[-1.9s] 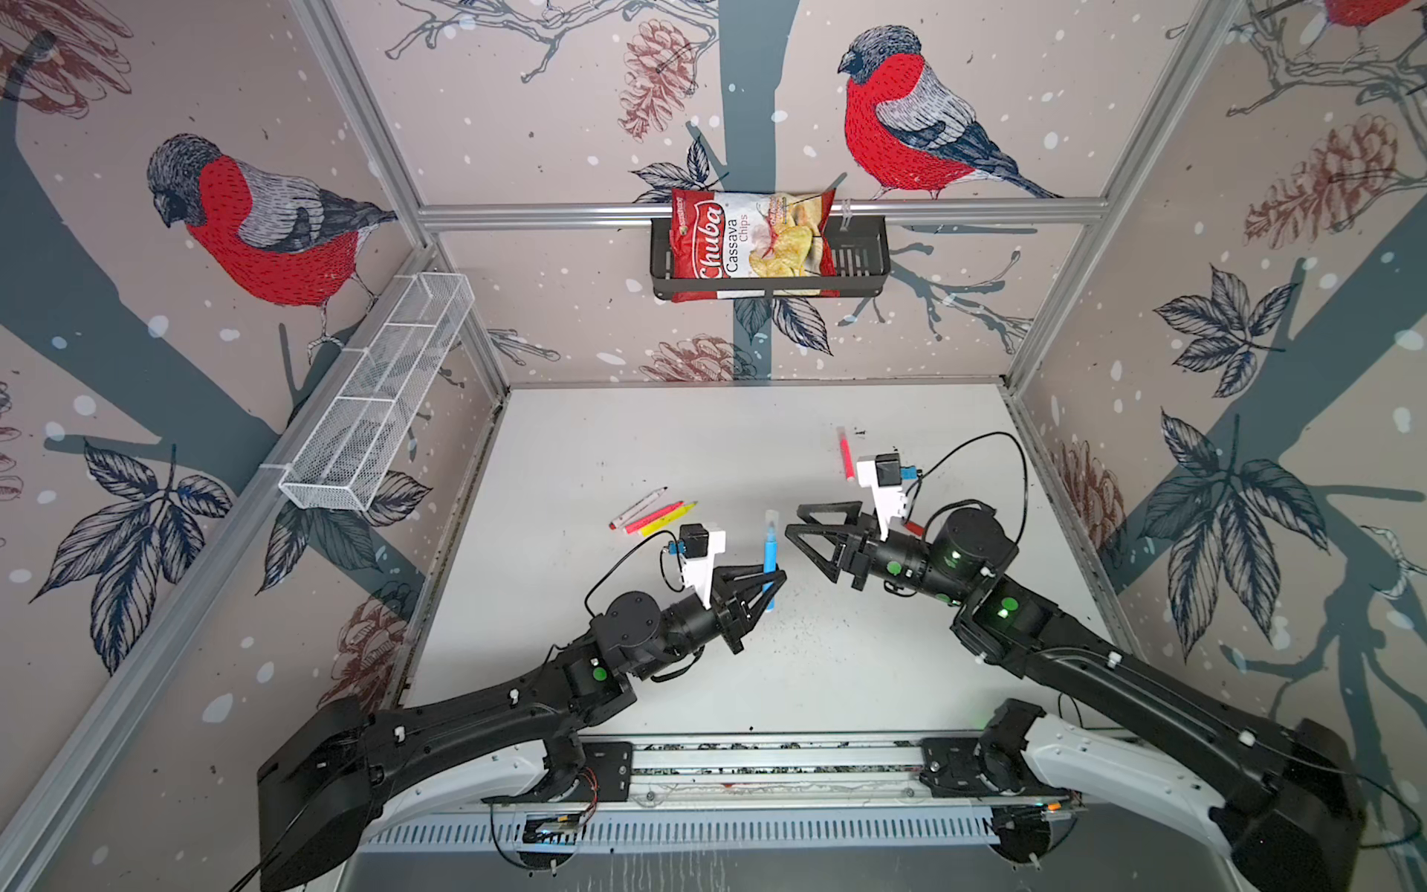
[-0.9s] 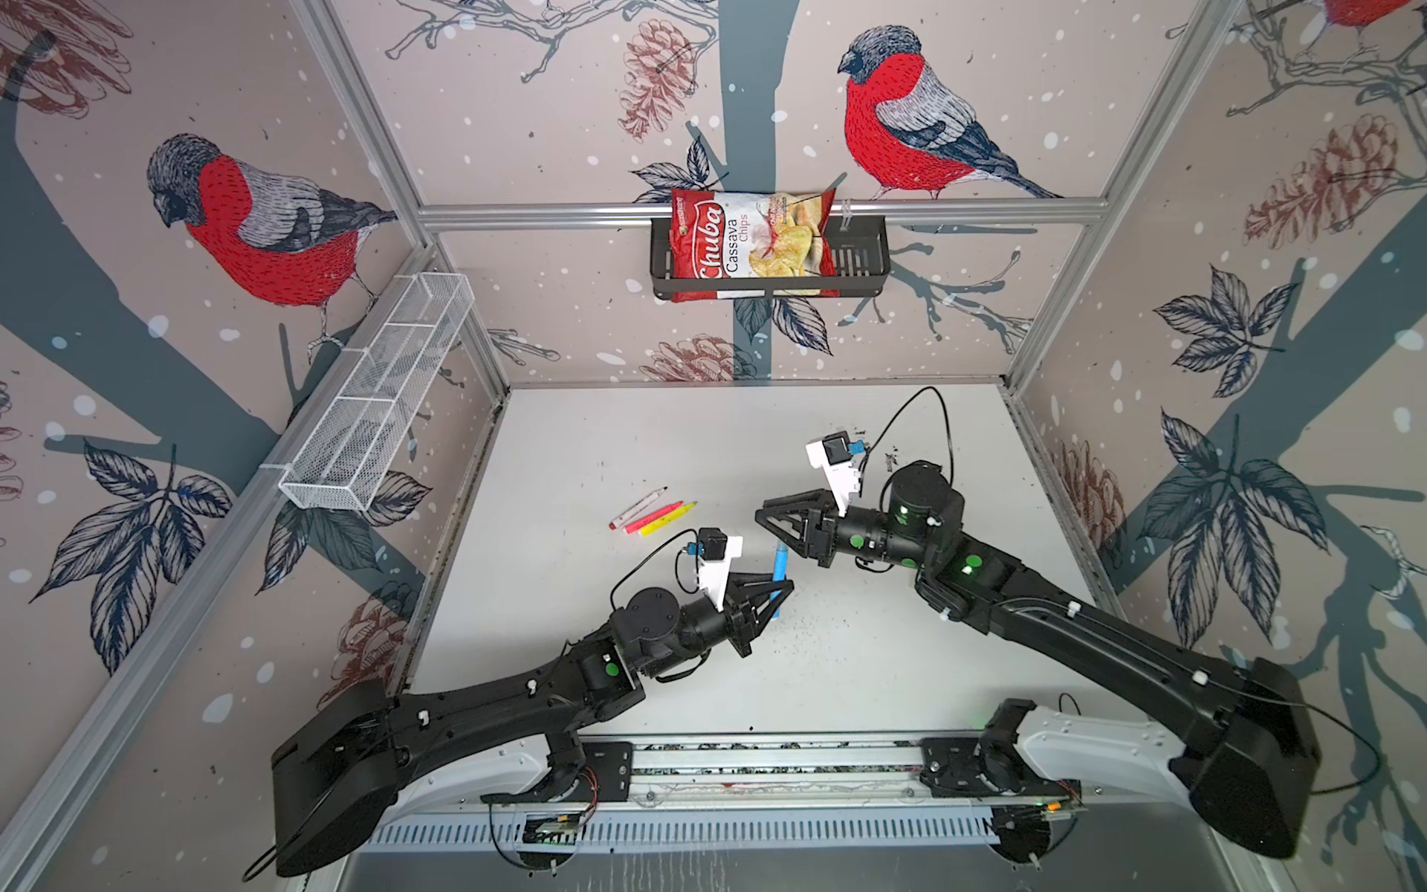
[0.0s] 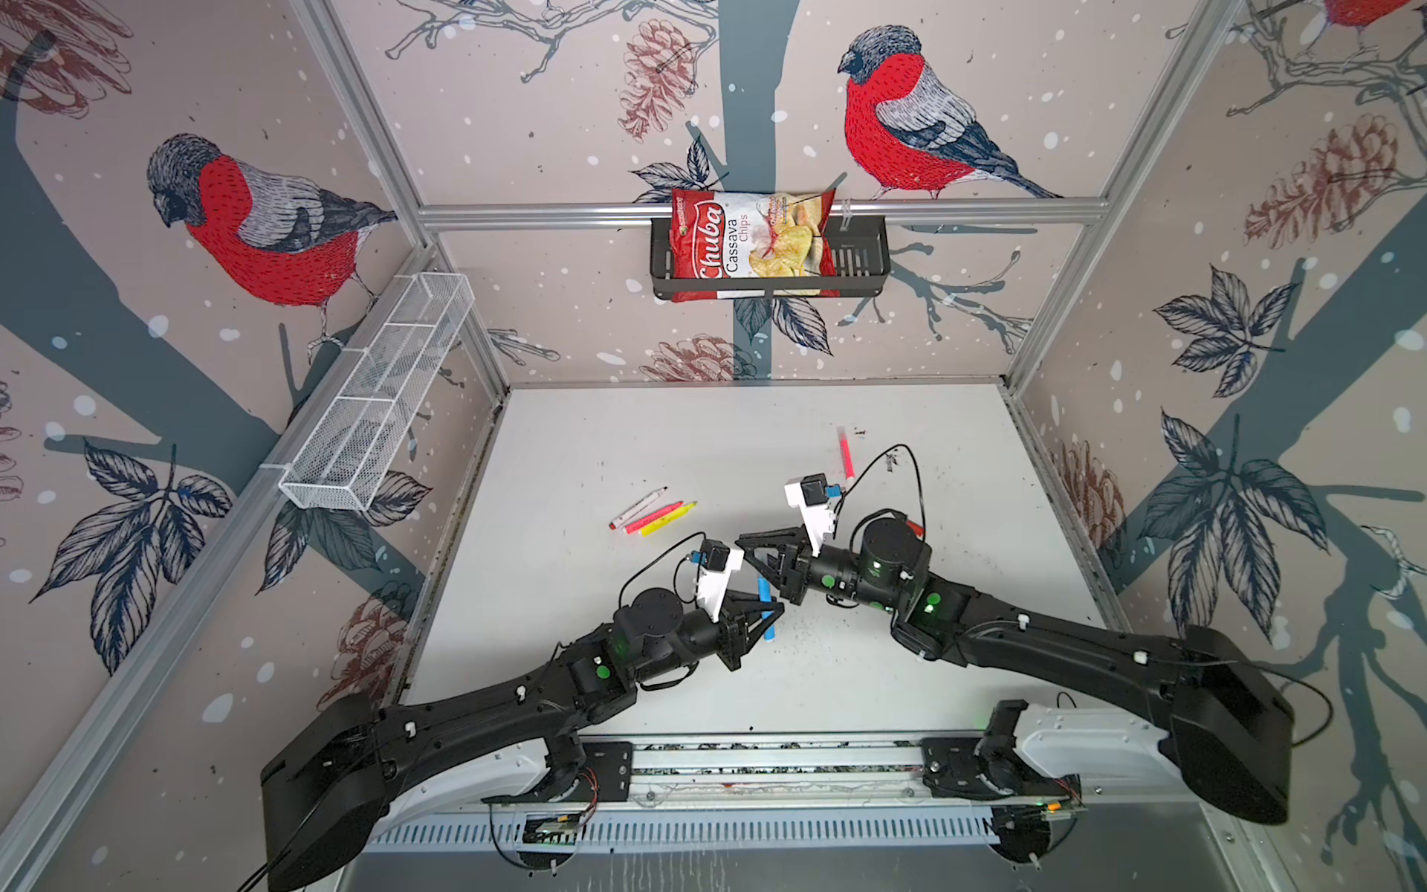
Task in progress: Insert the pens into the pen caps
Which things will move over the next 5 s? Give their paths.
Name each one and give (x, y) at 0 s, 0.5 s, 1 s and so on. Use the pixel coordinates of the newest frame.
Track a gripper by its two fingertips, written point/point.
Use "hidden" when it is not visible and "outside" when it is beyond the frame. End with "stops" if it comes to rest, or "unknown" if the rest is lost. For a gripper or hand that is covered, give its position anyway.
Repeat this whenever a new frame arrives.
blue highlighter pen: (767, 595) (750, 602) (741, 578) (738, 563) (744, 564) (747, 563) (776, 542) (804, 521) (818, 496) (824, 473) (826, 464)
robot's left gripper: (777, 597)/(782, 602) (759, 601)/(764, 606) (758, 596)/(764, 601) (750, 565)/(756, 569) (753, 567)/(759, 571) (756, 566)/(762, 570) (749, 562)/(768, 573) (745, 558)/(764, 570) (728, 556)/(748, 569) (719, 558)/(740, 570) (714, 557)/(735, 568)
robot's right gripper: (734, 551)/(738, 547) (723, 556)/(726, 551) (729, 548)/(733, 543) (756, 555)/(769, 541) (744, 562)/(757, 550) (739, 556)/(743, 552) (763, 530)/(768, 527) (807, 522)/(814, 523) (816, 485)/(824, 485) (821, 454)/(828, 453) (821, 439)/(843, 436)

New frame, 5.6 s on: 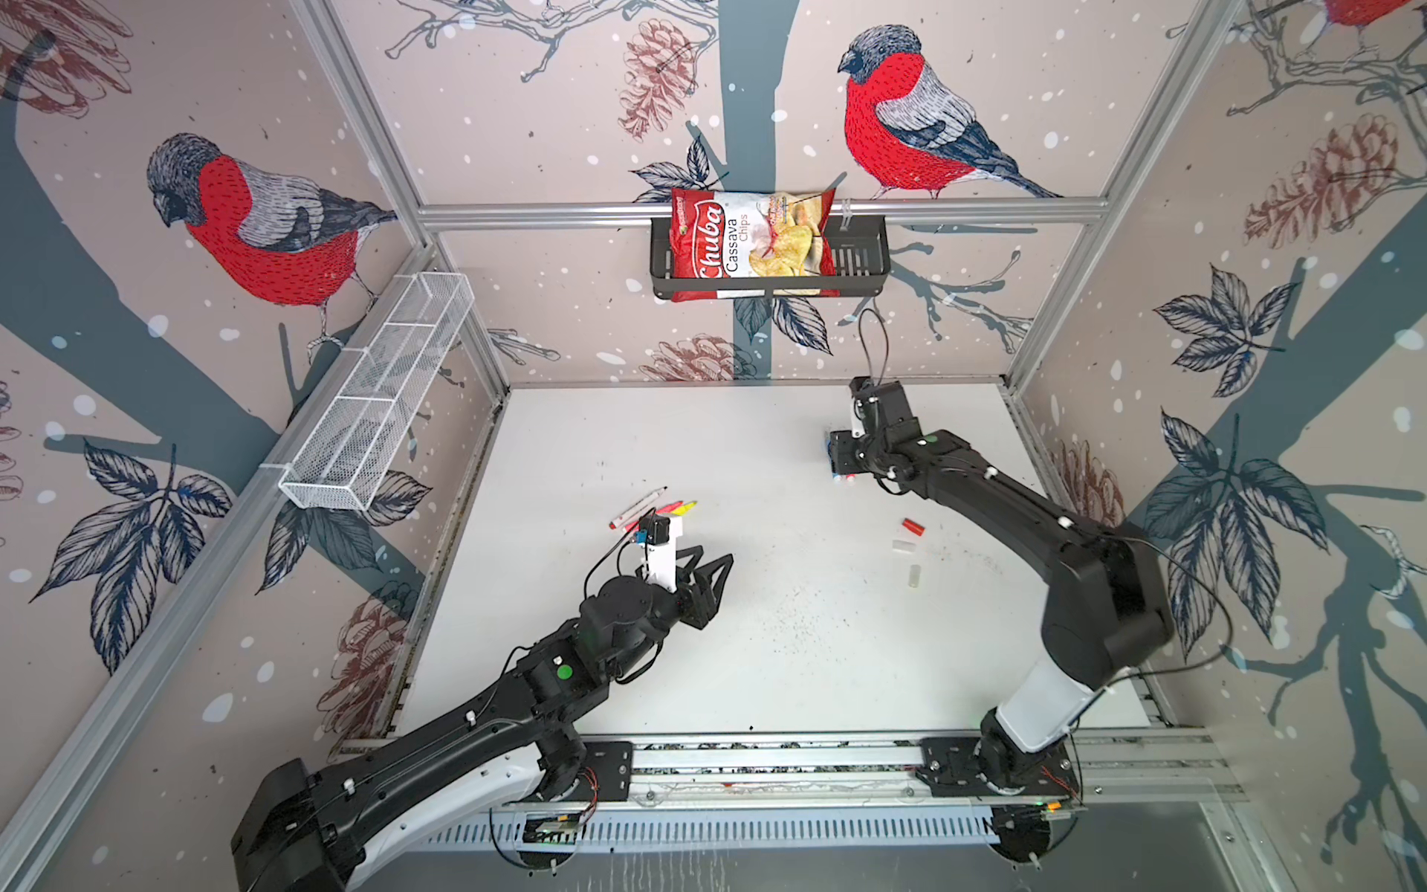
yellow highlighter pen: (669, 517) (669, 517) (669, 517) (669, 517) (670, 518) (678, 525) (688, 539) (693, 549) (727, 553) (749, 560) (749, 563)
robot's left gripper: (703, 548)/(730, 557) (662, 536)/(690, 533) (659, 524)/(686, 519) (656, 522)/(683, 519) (657, 516)/(682, 514) (670, 522)/(690, 521) (688, 537)/(707, 538) (693, 548)/(699, 548) (722, 554)/(728, 556) (747, 558)/(753, 562) (748, 565)/(754, 568)
robot's right gripper: (828, 449)/(858, 447) (874, 484)/(911, 486) (949, 503)/(1006, 519) (956, 507)/(1018, 523) (948, 508)/(1009, 523) (951, 505)/(1010, 522) (953, 502)/(1010, 520) (953, 503)/(1009, 520) (868, 532)/(906, 536) (768, 547)/(792, 540) (747, 549)/(757, 547)

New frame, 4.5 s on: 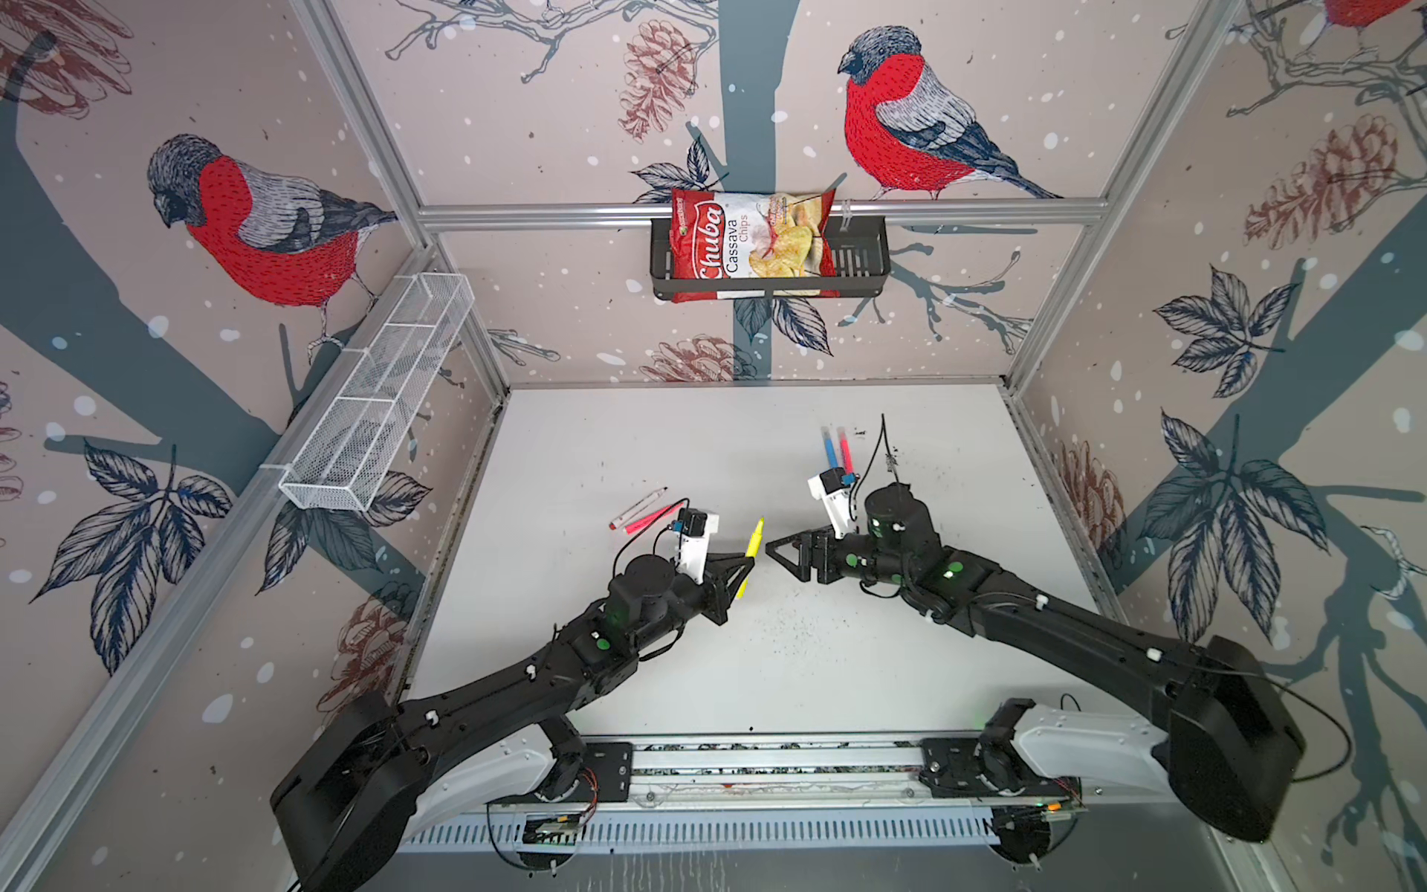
yellow highlighter pen: (749, 560) (749, 563) (751, 560) (746, 558) (739, 556) (735, 556) (734, 557) (742, 562) (781, 577) (810, 574) (813, 569)
clear pen cap: hidden hidden hidden hidden (914, 575) (914, 575) hidden (865, 551) (835, 514) stops
robot's left gripper: (747, 558)/(753, 562) (748, 565)/(754, 568) (746, 560)/(763, 569) (755, 566)/(761, 569) (741, 566)/(747, 569) (739, 566)/(746, 569) (738, 568)/(745, 571) (739, 570)/(745, 573) (789, 591)/(795, 595) (813, 586)/(819, 591) (817, 581)/(823, 586)
robot's right gripper: (768, 547)/(792, 540) (747, 549)/(757, 547) (749, 544)/(753, 543) (751, 545)/(756, 543) (827, 503)/(863, 512) (909, 548)/(934, 559) (908, 568)/(921, 573) (856, 530)/(861, 532) (837, 495)/(839, 495) (832, 499)/(834, 498) (827, 504)/(829, 503)

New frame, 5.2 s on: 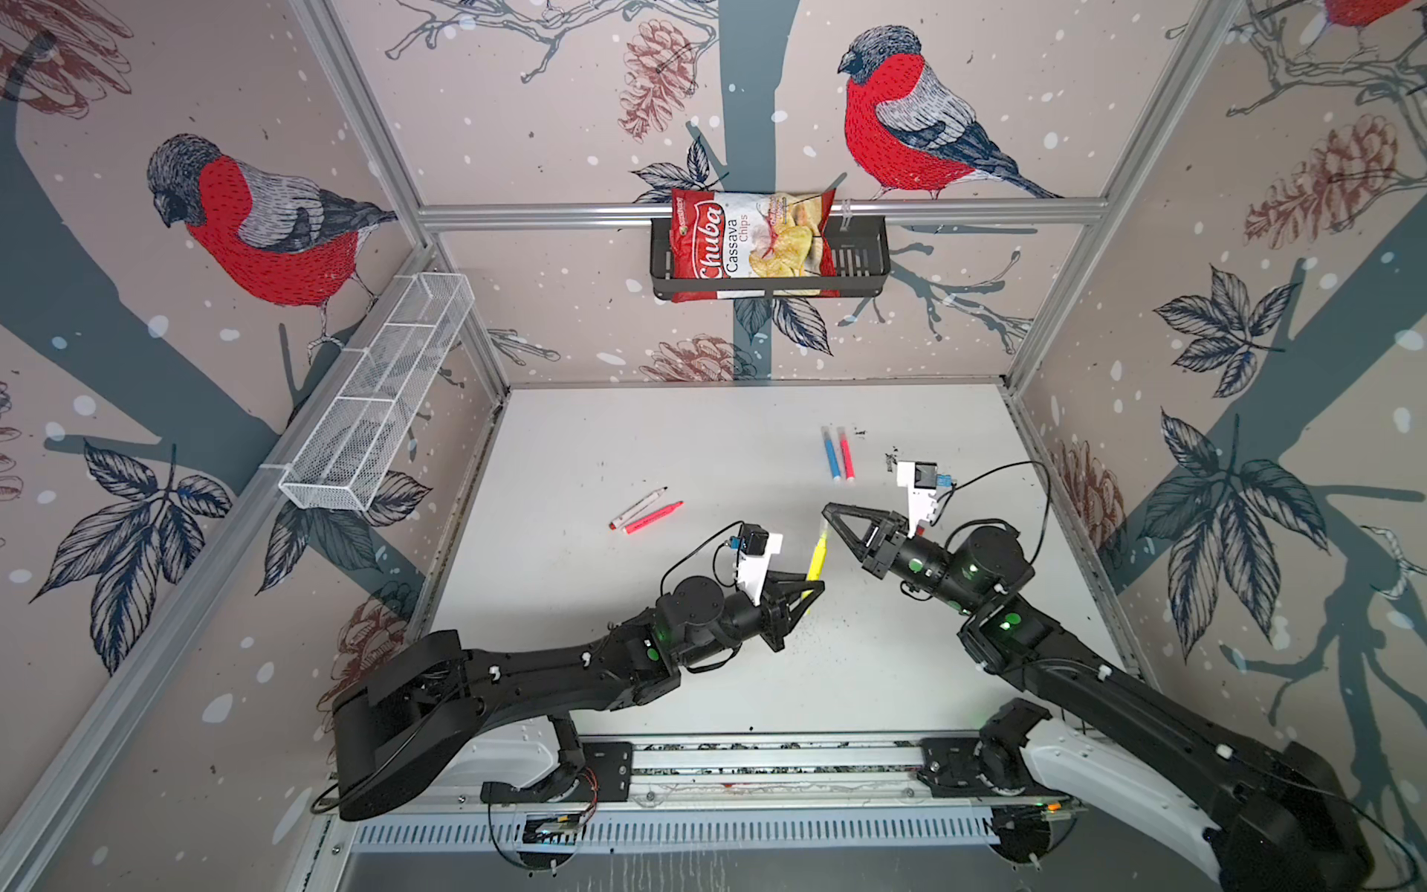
yellow highlighter pen: (814, 566) (807, 575) (774, 604) (753, 588) (739, 572) (737, 572) (742, 571) (742, 571) (794, 500) (805, 469) (814, 457)
clear pen cap: (825, 520) (814, 535) (787, 569) (760, 556) (740, 539) (737, 536) (742, 533) (742, 533) (798, 464) hidden hidden
robot's left gripper: (817, 580)/(823, 585) (812, 584)/(818, 589) (776, 608)/(782, 613) (764, 598)/(769, 603) (742, 582)/(748, 586) (746, 580)/(752, 584) (748, 578)/(753, 582) (749, 578)/(755, 582) (742, 568)/(761, 581) (722, 571)/(740, 584) (713, 574)/(732, 586)
robot's right gripper: (826, 509)/(828, 507) (814, 526)/(816, 524) (785, 563)/(788, 561) (766, 550)/(769, 548) (771, 554)/(789, 540) (763, 561)/(783, 548) (735, 569)/(738, 566) (736, 568)/(740, 565) (787, 492)/(793, 492) (802, 451)/(809, 451) (809, 450)/(816, 449)

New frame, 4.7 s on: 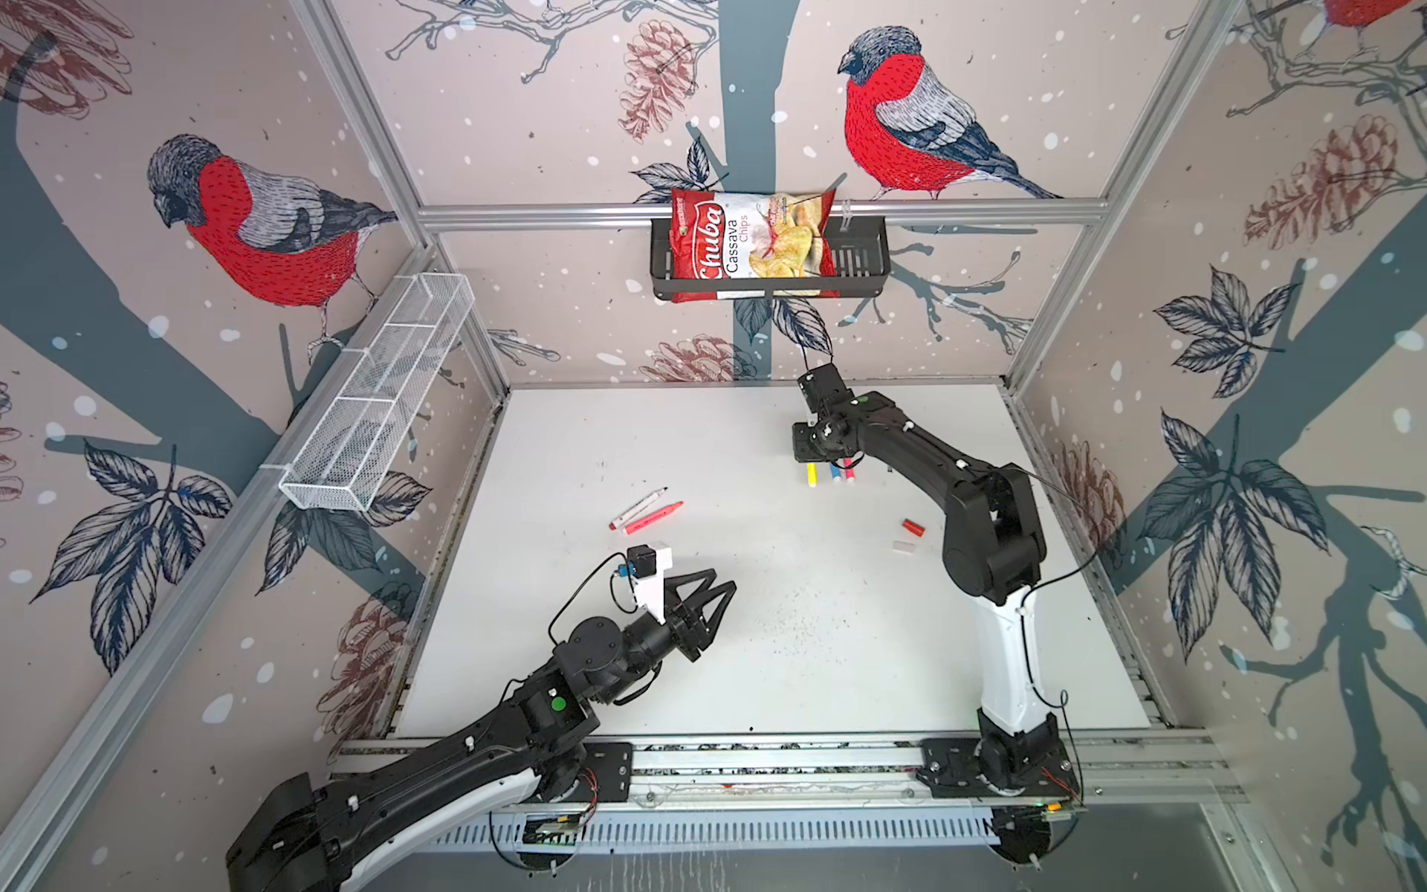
robot's left gripper: (715, 572)/(734, 584) (713, 574)/(731, 586) (712, 572)/(731, 584) (708, 573)/(727, 584) (705, 574)/(724, 585) (688, 561)/(717, 567) (655, 534)/(686, 531) (647, 520)/(676, 514) (652, 506)/(680, 502) (648, 510)/(675, 507) (654, 517)/(677, 515)
robot's right gripper: (804, 449)/(811, 449) (813, 449)/(820, 448) (814, 450)/(821, 449) (809, 448)/(826, 446) (806, 440)/(826, 437) (797, 448)/(822, 443) (821, 463)/(855, 455) (892, 499)/(939, 500) stops

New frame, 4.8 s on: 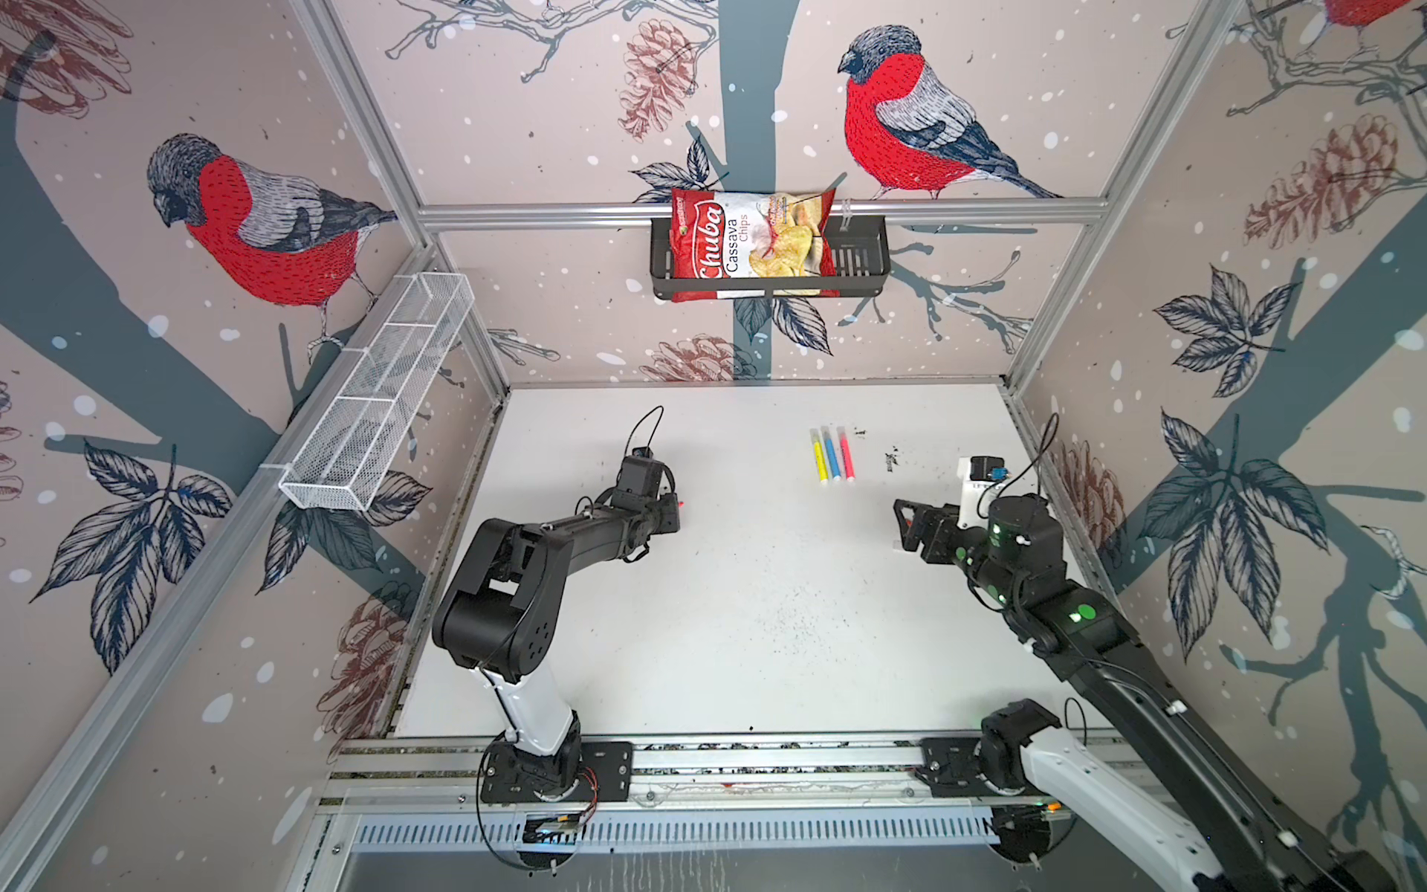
coral red highlighter pen: (656, 517) (674, 534) (693, 551) (719, 552) (752, 542) (771, 547) (777, 552) (776, 553) (766, 550) (755, 548) (749, 546)
robot's left gripper: (649, 511)/(675, 508) (665, 526)/(685, 525) (687, 543)/(698, 543) (730, 555)/(736, 557) (745, 542)/(750, 544) (770, 553)/(775, 557) (777, 559)/(781, 563) (772, 558)/(789, 571) (781, 566)/(784, 569) (763, 561)/(769, 566) (754, 560)/(760, 564)
robot's right gripper: (898, 503)/(943, 508) (899, 502)/(945, 507) (902, 501)/(948, 506) (898, 504)/(944, 508) (833, 545)/(859, 534) (785, 547)/(802, 536) (776, 536)/(787, 530) (774, 528)/(778, 526) (773, 527)/(777, 524) (834, 492)/(872, 495) (900, 526)/(941, 550)

